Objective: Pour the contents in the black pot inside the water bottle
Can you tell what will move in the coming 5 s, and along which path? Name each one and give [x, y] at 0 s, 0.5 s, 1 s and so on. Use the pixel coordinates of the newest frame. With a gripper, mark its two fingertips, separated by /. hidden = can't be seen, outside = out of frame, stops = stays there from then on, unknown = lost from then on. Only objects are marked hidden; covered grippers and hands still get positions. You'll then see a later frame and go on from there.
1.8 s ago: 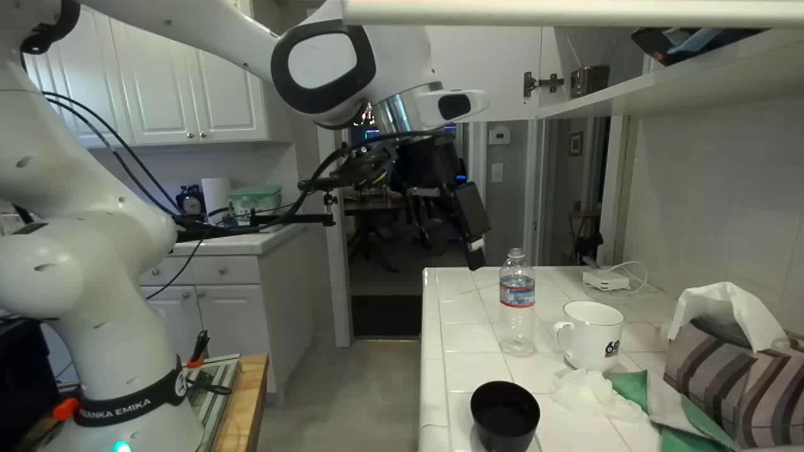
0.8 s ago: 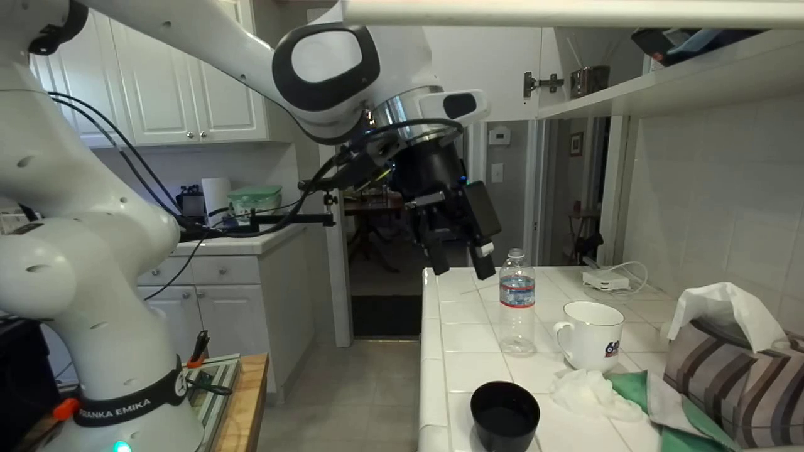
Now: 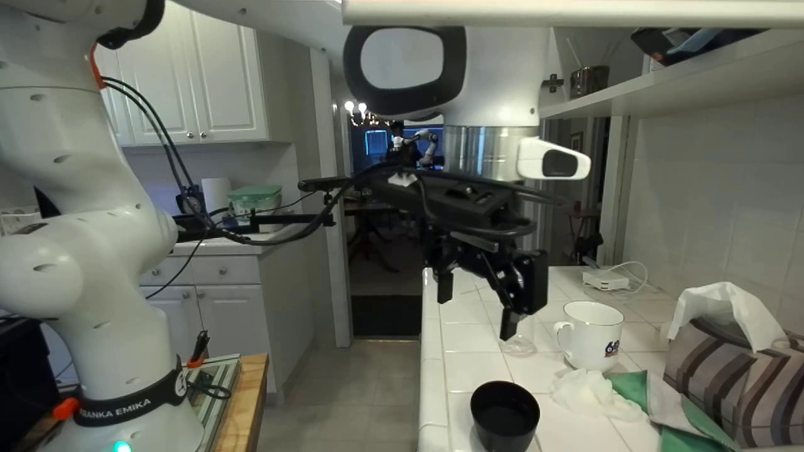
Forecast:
gripper: [505, 338]/[447, 305] [517, 348]/[457, 313] [525, 340]/[466, 307] [537, 376]/[484, 331] [567, 412]/[512, 357] [567, 435]/[518, 374] outside/[522, 406] outside/[522, 421] outside/[523, 427] [552, 450]/[535, 425] [536, 445]/[514, 416]

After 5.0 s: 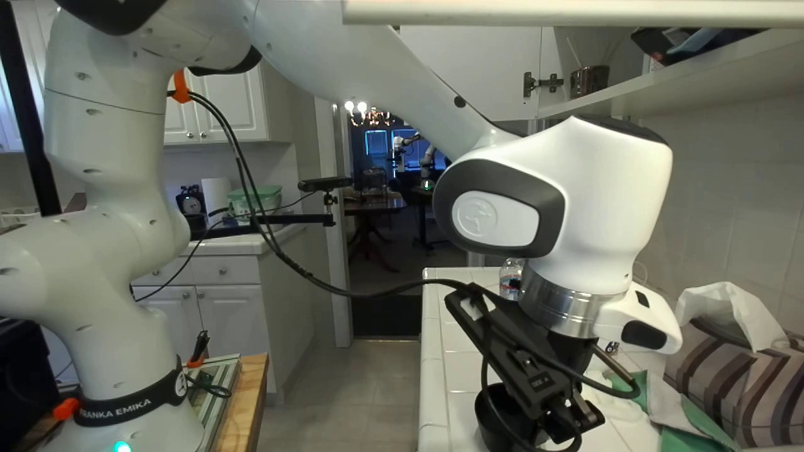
black measuring cup: [509, 421] [509, 421] [509, 421] [508, 421] [508, 420] [508, 410] [506, 369] [503, 327] [503, 295] [505, 290] [511, 284]
gripper: [536, 445]/[514, 416] [552, 446]/[531, 422] [544, 444]/[527, 423] [530, 442]/[525, 436] [527, 442]/[526, 441] [536, 434]/[534, 433] [541, 386]/[539, 385] [526, 333]/[524, 333] [531, 285]/[529, 285] [529, 290]/[528, 290] [536, 290]/[534, 289]

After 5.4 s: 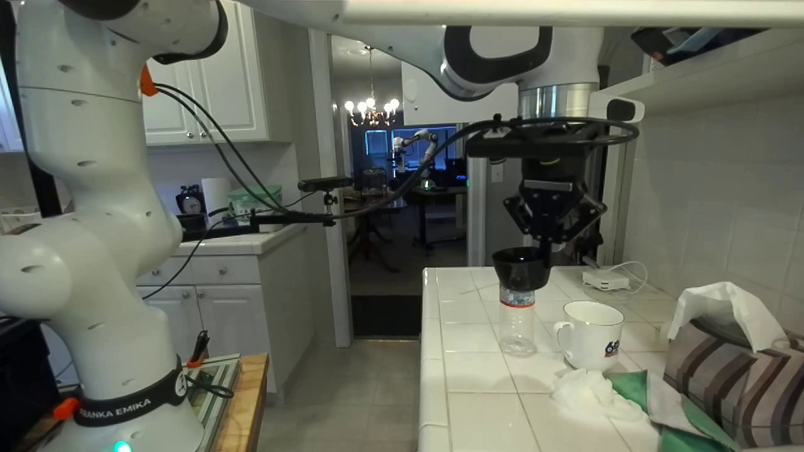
black measuring cup: [521, 269] [527, 247] [532, 229] [533, 222] [534, 219] [535, 219] [536, 220] [538, 223] [541, 230] stops
gripper: [549, 269]/[548, 269] [554, 242]/[552, 242] [563, 224]/[561, 224] [563, 213]/[562, 213] [563, 211]/[562, 211] [567, 209]/[566, 209] [566, 210]/[565, 210] [568, 213]/[567, 213] [570, 221]/[568, 221] stops

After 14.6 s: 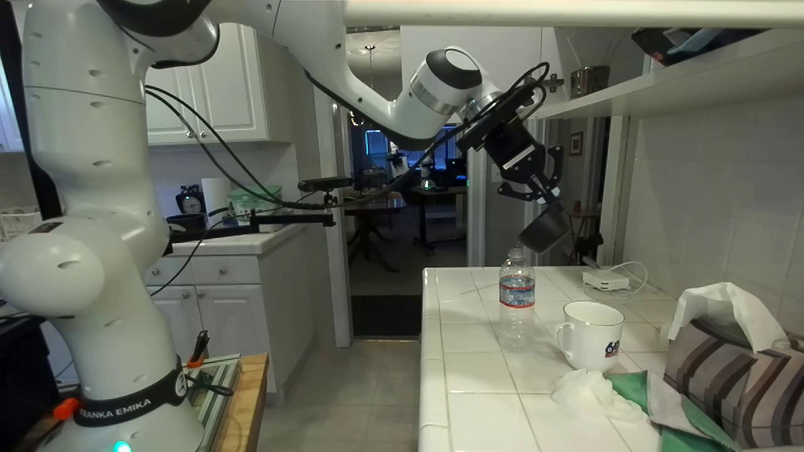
black measuring cup: [545, 229] [541, 233] [539, 234] [541, 232] [543, 227] [545, 225] [545, 221] [543, 220] [542, 219] stops
gripper: [563, 210]/[562, 211] [559, 214]/[558, 215] [558, 214]/[557, 215] [559, 210]/[557, 211] [560, 206]/[559, 207] [561, 203]/[560, 204] [561, 199]/[560, 200] [556, 199]/[555, 200] [555, 197]/[554, 198] [553, 194]/[553, 195] [550, 192]/[550, 193]

